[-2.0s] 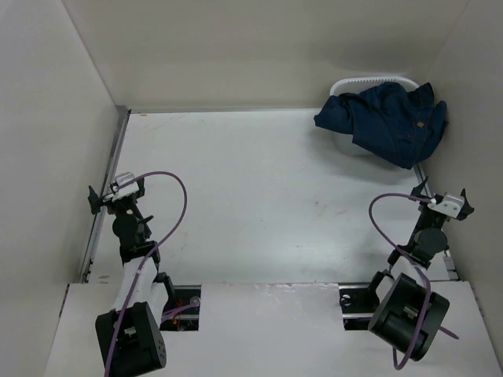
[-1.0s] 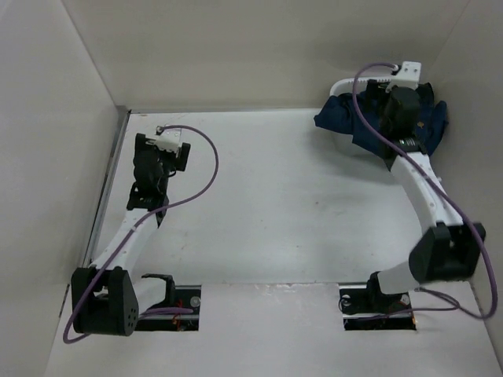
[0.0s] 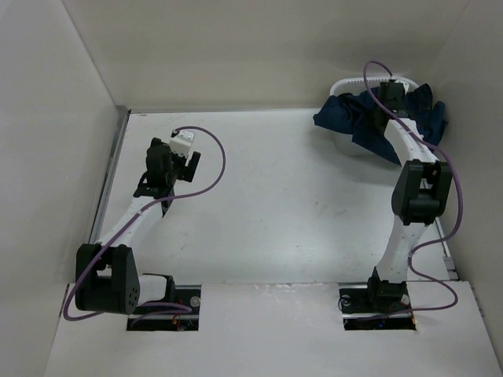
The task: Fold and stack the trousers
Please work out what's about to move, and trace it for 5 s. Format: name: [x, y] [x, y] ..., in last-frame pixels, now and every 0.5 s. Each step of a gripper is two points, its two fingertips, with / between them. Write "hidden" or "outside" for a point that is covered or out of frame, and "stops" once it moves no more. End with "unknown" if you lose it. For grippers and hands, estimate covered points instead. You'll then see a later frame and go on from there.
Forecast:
dark blue jeans: [385, 121] [359, 111] [273, 155] [266, 166] [266, 167] [265, 165] [263, 161] [284, 163] [278, 125] [265, 186] [261, 204]
robot's left gripper: [162, 154]/[189, 163] [158, 158]/[185, 167] [108, 158]/[142, 158] [108, 165]/[141, 167] [190, 199]/[211, 214] [210, 214]/[225, 231] [160, 183]/[162, 185] [148, 138]/[168, 150] [203, 161]/[220, 178] [149, 165]/[172, 174] [153, 174]/[174, 186]
robot's right gripper: [375, 122]/[376, 123] [362, 91]/[362, 91] [234, 106]/[240, 104] [231, 184]/[255, 175] [256, 216]/[275, 221] [251, 223]/[252, 223] [277, 123]/[277, 123] [310, 98]/[310, 98] [302, 21]/[302, 21] [281, 215]/[282, 215] [293, 261]/[309, 269]

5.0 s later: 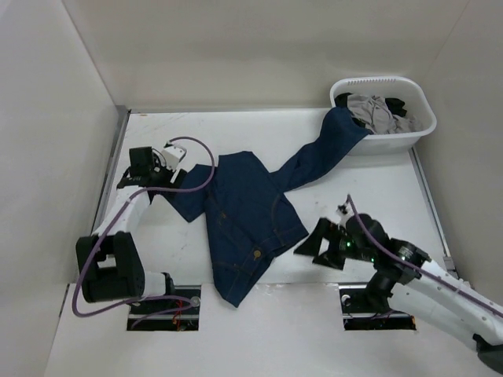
dark blue jeans: [261, 204] [261, 204] [258, 204] [240, 148] [235, 172] [239, 196] [243, 196] [250, 196] [228, 212] stops
robot's left gripper: [154, 176]/[174, 188] [159, 185]/[176, 198] [167, 191]/[168, 192] [33, 146]/[35, 146] [92, 131]/[114, 137] [135, 132]/[156, 143] [222, 201]/[232, 219] [216, 211]/[228, 224] [142, 195]/[162, 198] [180, 198]/[196, 209] [194, 235]/[203, 245]
robot's right gripper: [294, 251]/[311, 261] [290, 221]/[315, 225] [284, 220]/[284, 220] [201, 98]/[201, 98] [210, 98]/[210, 98] [239, 128]/[264, 125] [267, 217]/[287, 218] [239, 240]/[239, 240] [204, 265]/[213, 238] [250, 203]/[272, 201] [242, 200]/[264, 201]

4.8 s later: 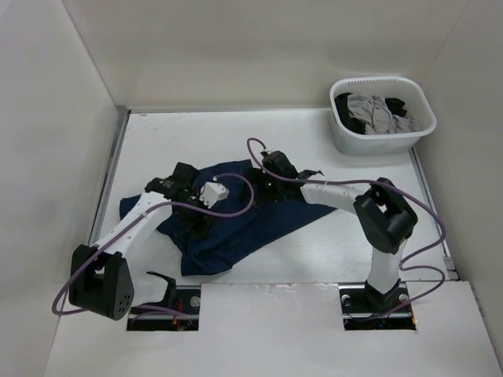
dark blue jeans: [228, 214] [228, 214] [228, 215] [228, 215] [226, 216] [226, 221] [250, 245] [252, 245] [249, 245] [246, 238] [242, 192]
robot's left gripper: [194, 224]/[205, 237] [193, 239]/[195, 240] [173, 199]/[175, 200] [173, 188]/[188, 201] [185, 210]/[199, 222] [186, 212]/[201, 222] [194, 188]/[208, 199] [192, 179]/[207, 192] [232, 220]/[240, 237] [236, 239]/[236, 241] [165, 107]/[172, 112]
robot's right gripper: [240, 198]/[262, 199] [251, 203]/[251, 203] [250, 183]/[250, 183] [246, 199]/[269, 198] [244, 207]/[264, 207] [243, 202]/[245, 202] [248, 211]/[250, 211] [279, 191]/[303, 197] [281, 225]/[299, 232] [271, 209]/[272, 209] [213, 137]/[214, 137]

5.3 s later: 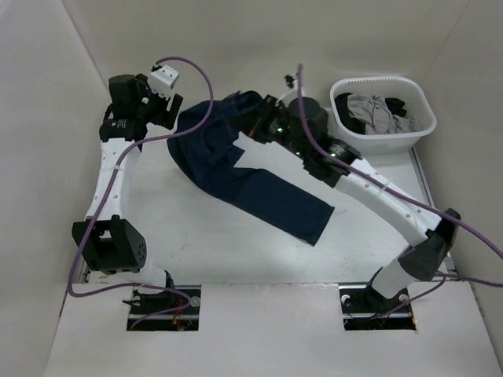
dark blue jeans: [240, 167] [296, 163] [304, 161] [287, 157] [271, 153] [261, 159] [253, 171] [246, 172] [252, 180] [258, 179] [274, 179]
robot's left gripper: [155, 99]/[176, 111] [207, 164]/[222, 178] [240, 197]/[258, 217] [247, 195]/[256, 202] [169, 131]/[170, 132] [160, 165]/[160, 167] [166, 145]/[173, 161] [113, 143]/[136, 157] [106, 207]/[126, 213] [114, 205]/[130, 217] [143, 199]/[154, 213]
robot's right gripper: [233, 117]/[234, 117] [323, 75]/[324, 76] [340, 72]/[341, 73] [343, 77]/[344, 78] [364, 94]/[364, 95] [357, 137]/[358, 138] [349, 144]/[350, 144] [340, 156]/[340, 156] [340, 154]/[341, 155] [349, 154]/[350, 154] [388, 155]/[388, 156]

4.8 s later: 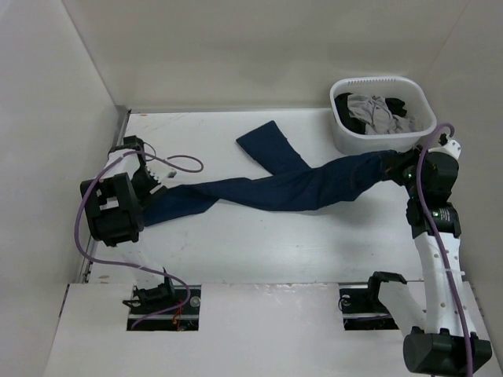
dark blue jeans: [273, 179] [275, 179] [275, 178] [269, 181] [264, 181] [260, 181] [260, 182] [264, 183] [279, 184] stops
robot's left gripper: [132, 197]/[145, 211] [155, 198]/[165, 211] [156, 206]/[158, 207] [97, 178]/[99, 181] [134, 148]/[141, 160] [112, 139]/[132, 147] [128, 184]/[144, 181] [141, 176]/[143, 176] [223, 216]/[228, 230] [216, 167]/[223, 181] [234, 189]/[239, 205]
robot's right gripper: [387, 155]/[388, 156] [387, 154]/[388, 155] [389, 152]/[390, 152] [389, 152]/[390, 152] [373, 164]/[373, 164] [361, 166]/[361, 166] [356, 167]/[357, 167] [359, 169]/[360, 170] [359, 170]/[359, 171] [358, 178]/[359, 178] [356, 180]/[357, 180]

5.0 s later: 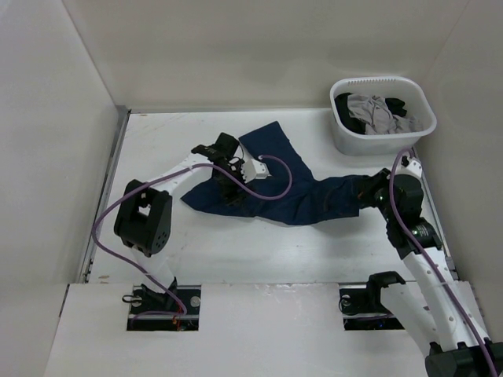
dark blue jeans: [280, 185] [281, 185] [274, 180] [275, 167] [259, 202] [255, 211] [255, 211] [255, 211] [255, 211] [256, 210] [263, 200]
robot's left gripper: [235, 190]/[240, 205] [240, 204]/[241, 205] [154, 144]/[155, 145] [67, 188]/[69, 188] [78, 230]/[80, 230] [73, 230]/[75, 230] [73, 230]/[75, 230] [74, 229]/[76, 229] [74, 229]/[76, 229] [73, 228]/[75, 228] [75, 185]/[77, 185]
robot's right gripper: [356, 180]/[357, 180] [357, 182]/[358, 183] [363, 162]/[364, 162] [385, 150]/[386, 150] [386, 208]/[389, 226] [368, 223]/[373, 250] [363, 241]/[365, 247] [364, 233]/[372, 259] [364, 238]/[367, 249] [364, 244]/[364, 244] [383, 167]/[383, 167]

